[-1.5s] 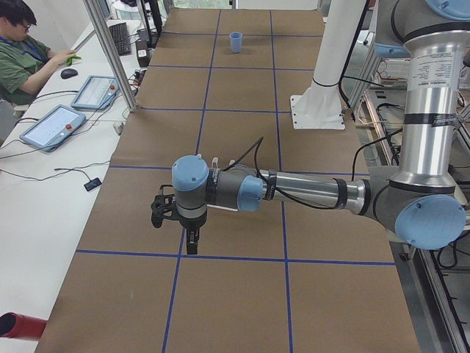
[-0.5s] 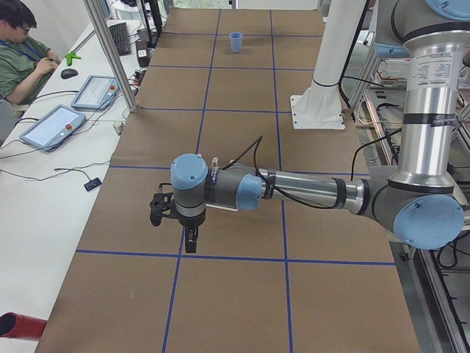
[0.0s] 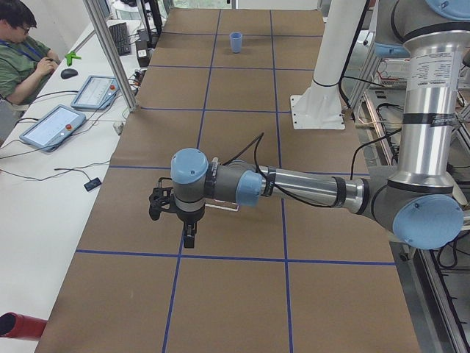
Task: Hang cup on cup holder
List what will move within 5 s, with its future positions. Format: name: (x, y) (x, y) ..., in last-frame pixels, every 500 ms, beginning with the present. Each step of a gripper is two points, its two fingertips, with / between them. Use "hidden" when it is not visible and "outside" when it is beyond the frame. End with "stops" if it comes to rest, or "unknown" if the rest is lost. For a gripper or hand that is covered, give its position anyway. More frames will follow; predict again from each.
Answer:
light blue cup: (236, 43) (236, 43) (236, 43) (236, 43) (236, 43) (236, 43) (234, 43) (230, 44) (226, 45) (231, 45) (242, 45)
robot's left gripper: (189, 241)/(192, 215) (183, 222)/(189, 199) (180, 215)/(186, 192) (183, 213)/(188, 190) (184, 213)/(190, 190) (186, 213)/(191, 189) (187, 214)/(191, 190) (186, 214)/(191, 190) (181, 189)/(185, 166) (186, 150)/(190, 127) (202, 114)/(204, 90)
robot's right gripper: (225, 6)/(226, 0) (221, 10)/(221, 4) (223, 18)/(221, 14) (231, 28)/(227, 25) (233, 34)/(230, 30) (234, 38)/(231, 34) (231, 39)/(230, 38) (229, 36)/(229, 36) (219, 32)/(219, 32) (223, 44)/(223, 44) (234, 49)/(234, 49)

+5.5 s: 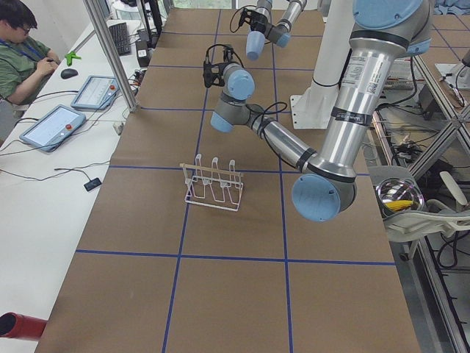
light blue cup: (255, 45) (259, 40) (263, 35) (263, 33) (263, 33) (263, 34) (262, 34) (244, 40) (225, 46) (205, 71) (191, 97)
robot's left gripper: (225, 76)/(225, 53) (240, 59)/(237, 37) (250, 54)/(246, 33) (259, 54)/(255, 33) (262, 51)/(258, 31) (262, 49)/(259, 33) (264, 49)/(261, 33) (252, 51)/(249, 35) (227, 60)/(227, 42) (199, 87)/(201, 69) (186, 107)/(190, 92)
robot's right gripper: (247, 43)/(247, 43) (255, 37)/(254, 37) (256, 34)/(255, 35) (255, 34)/(254, 35) (253, 35)/(253, 35) (254, 31)/(252, 37) (253, 25)/(246, 42) (232, 25)/(226, 37) (209, 26)/(204, 28) (200, 20)/(198, 14) (208, 20)/(207, 13)

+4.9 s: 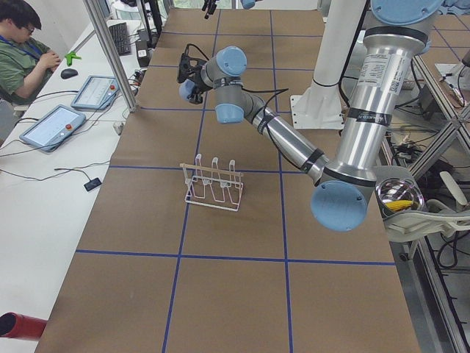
light blue cup: (189, 90) (196, 116) (196, 127) (195, 135) (195, 143) (195, 148) (196, 155) (200, 163) hidden hidden hidden
robot's left gripper: (187, 103)/(190, 87) (193, 120)/(196, 106) (196, 130)/(198, 117) (192, 138)/(194, 126) (191, 145)/(194, 133) (192, 148)/(195, 137) (191, 156)/(194, 144) (193, 156)/(197, 141) (195, 170)/(202, 154) (197, 208)/(205, 187) (203, 250)/(210, 226)
robot's right gripper: (205, 19)/(203, 12) (217, 22)/(217, 16) (223, 22)/(224, 17) (222, 22)/(223, 16) (222, 22)/(224, 17) (224, 23)/(225, 17) (224, 23)/(225, 17) (224, 23)/(226, 17) (229, 23)/(231, 17) (234, 21)/(236, 15) (234, 14)/(238, 8)

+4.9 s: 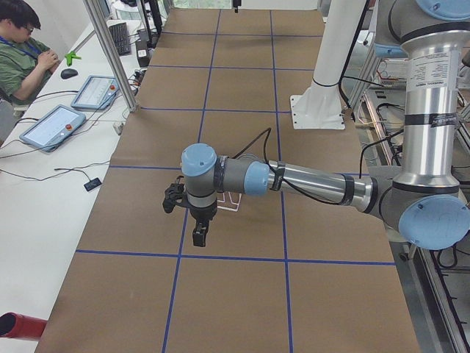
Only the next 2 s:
robot's left gripper: (202, 243)/(209, 219) (204, 261)/(210, 236) (201, 261)/(207, 236) (199, 258)/(205, 234) (197, 256)/(204, 232)

